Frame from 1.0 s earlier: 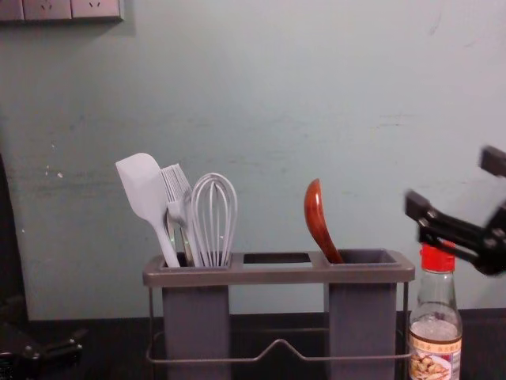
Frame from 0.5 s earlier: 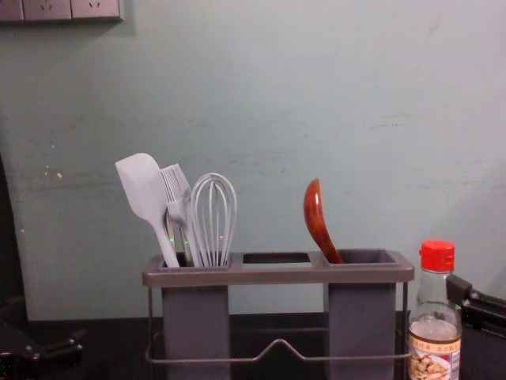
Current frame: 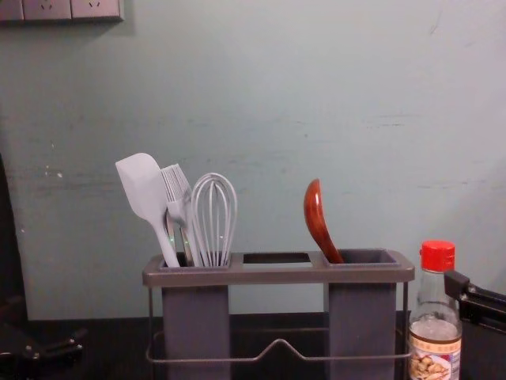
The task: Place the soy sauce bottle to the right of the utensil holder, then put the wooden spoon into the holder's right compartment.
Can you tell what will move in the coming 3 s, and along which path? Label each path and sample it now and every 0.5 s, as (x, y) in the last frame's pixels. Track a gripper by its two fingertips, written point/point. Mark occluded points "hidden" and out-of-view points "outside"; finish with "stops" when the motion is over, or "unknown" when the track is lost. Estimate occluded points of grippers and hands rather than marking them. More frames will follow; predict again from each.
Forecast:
robot's right gripper: (449, 283)/outside (474, 325)/outside outside (480, 308)/outside (455, 294)/outside stops

